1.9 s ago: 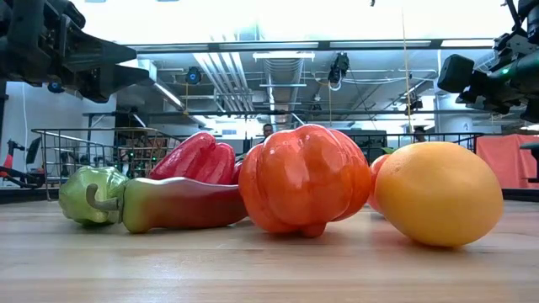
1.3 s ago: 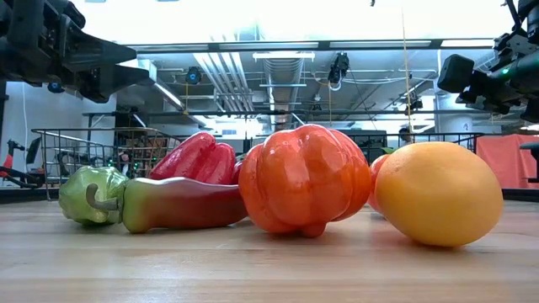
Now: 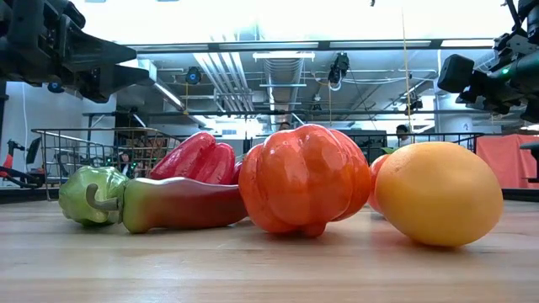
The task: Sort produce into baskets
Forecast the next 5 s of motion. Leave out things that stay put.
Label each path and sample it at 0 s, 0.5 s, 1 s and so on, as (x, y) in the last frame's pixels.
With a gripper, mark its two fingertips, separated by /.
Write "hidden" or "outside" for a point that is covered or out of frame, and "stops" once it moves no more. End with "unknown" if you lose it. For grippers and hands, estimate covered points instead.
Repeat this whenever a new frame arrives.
robot's left gripper: (147, 73)/(135, 56) (146, 54)/(135, 31) (140, 24)/outside (144, 46)/(141, 19) (170, 50)/(168, 27) (183, 61)/(182, 51) (203, 56)/(203, 54) (207, 62)/(209, 62) (210, 61)/(213, 59) stops
robot's right gripper: (458, 101)/(467, 103) (458, 101)/(466, 103) (413, 74)/(417, 80) (366, 79)/(369, 83) (389, 98)/(392, 98) (435, 87)/(436, 87) (397, 76)/(395, 78) (356, 71)/(354, 75) (329, 62)/(328, 69) (337, 91)/(338, 98) (379, 131)/(378, 133)

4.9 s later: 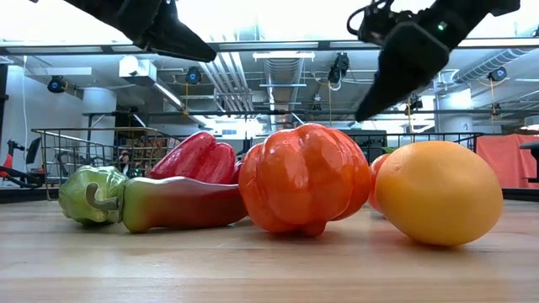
white garlic bulb: hidden hidden hidden hidden hidden hidden hidden hidden (360, 141) (344, 112) (323, 76)
robot's left gripper: (211, 59)/(216, 58) (212, 58)/(217, 56) (208, 62)/(214, 63) (203, 68)/(208, 73) (203, 68)/(208, 73) (204, 67)/(209, 72) (204, 66)/(209, 71) (205, 65)/(210, 69) (213, 53)/(220, 49) (217, 54)/(221, 37) (219, 51)/(222, 39)
robot's right gripper: (361, 120)/(362, 123) (375, 138)/(384, 143) (360, 150)/(384, 155) (375, 173)/(403, 174) (348, 185)/(377, 186) (345, 199)/(371, 198) (352, 200)/(369, 200) (372, 181)/(384, 181) (366, 151)/(373, 152) (324, 115)/(328, 122) (312, 73)/(318, 81)

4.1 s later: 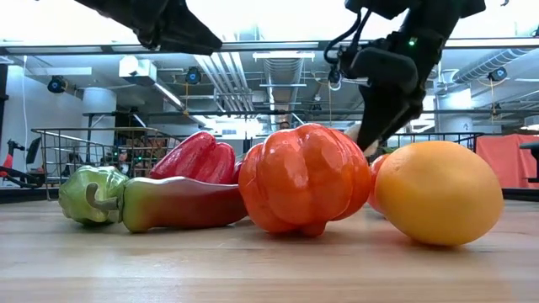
white garlic bulb: (360, 141) (340, 105) (319, 69) (368, 104) hidden hidden hidden hidden hidden hidden hidden
robot's left gripper: (213, 52)/(221, 46) (217, 55)/(221, 39) (223, 46)/(226, 37) (225, 50)/(229, 43) (223, 62)/(227, 59) (223, 64)/(227, 61) (223, 65)/(227, 60) (235, 56)/(236, 50) (258, 116)/(254, 120) (254, 162)/(248, 167) (245, 180)/(241, 186)
robot's right gripper: (359, 149)/(365, 151) (318, 112)/(322, 119) (322, 74)/(329, 80) (371, 108)/(381, 109) (379, 150)/(389, 149) (368, 161)/(378, 159) (366, 158)/(381, 156) (359, 102)/(373, 106) (354, 77)/(366, 85) (357, 86)/(369, 93) (357, 86)/(369, 93)

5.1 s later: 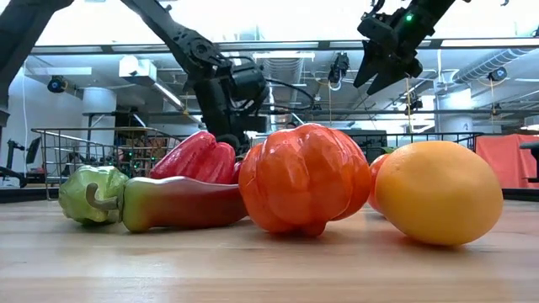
small yellow-green fruit: hidden hidden hidden (183, 88) (156, 120) (139, 157) (130, 167) (131, 175) hidden hidden hidden
robot's left gripper: (244, 184)/(239, 191) (244, 187)/(242, 191) (251, 120)/(248, 122) (175, 87)/(180, 89) (146, 125)/(156, 125) (133, 160)/(144, 161) (124, 168)/(135, 170) (122, 168)/(136, 170) (130, 155)/(143, 156) (167, 91)/(176, 83) (176, 50)/(182, 38)
robot's right gripper: (357, 86)/(369, 93) (358, 86)/(369, 93) (358, 87)/(370, 93) (357, 89)/(369, 94) (361, 100)/(372, 104) (360, 99)/(372, 104) (360, 99)/(372, 104) (359, 98)/(370, 103) (359, 98)/(370, 103) (358, 80)/(365, 94) (378, 42)/(379, 69)

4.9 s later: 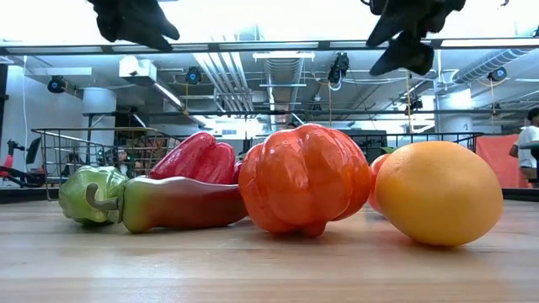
red-orange tomato with green stem: (402, 184) (399, 184) (396, 183) (382, 185) (370, 184) (359, 183) (355, 177) (359, 163) (364, 149) (367, 141) (371, 135)
robot's left gripper: (173, 50)/(179, 39) (206, 68)/(206, 58) (224, 57)/(226, 46) (224, 57)/(227, 44) (225, 56)/(228, 42) stops
robot's right gripper: (370, 47)/(373, 72) (435, 87)/(417, 99) (434, 150)/(408, 153) (430, 171)/(398, 172) (412, 202)/(384, 195) (394, 192)/(372, 189) (376, 182)/(359, 182) (375, 182)/(360, 182) (386, 153)/(371, 156) (383, 110)/(370, 121) (398, 122)/(383, 129)

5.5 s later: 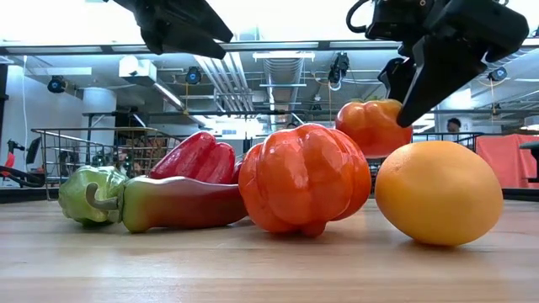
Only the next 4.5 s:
red-orange tomato with green stem: (374, 128) (375, 128) (375, 128) (367, 123) (338, 90) (328, 38) (315, 41) (301, 43) (291, 45) (292, 48)
robot's left gripper: (225, 55)/(232, 40) (226, 61)/(233, 46) (228, 70)/(235, 57) (230, 67)/(238, 53) (230, 53)/(232, 49) (206, 3)/outside (202, 29)/(195, 12) (230, 36)/(229, 21) (260, 32)/(265, 22) (258, 37)/(266, 31)
robot's right gripper: (400, 124)/(383, 130) (401, 125)/(383, 130) (401, 125)/(383, 130) (392, 122)/(375, 126) (361, 98)/(350, 106) (347, 34)/(348, 43) (322, 50)/(326, 58) (301, 51)/(308, 56) stops

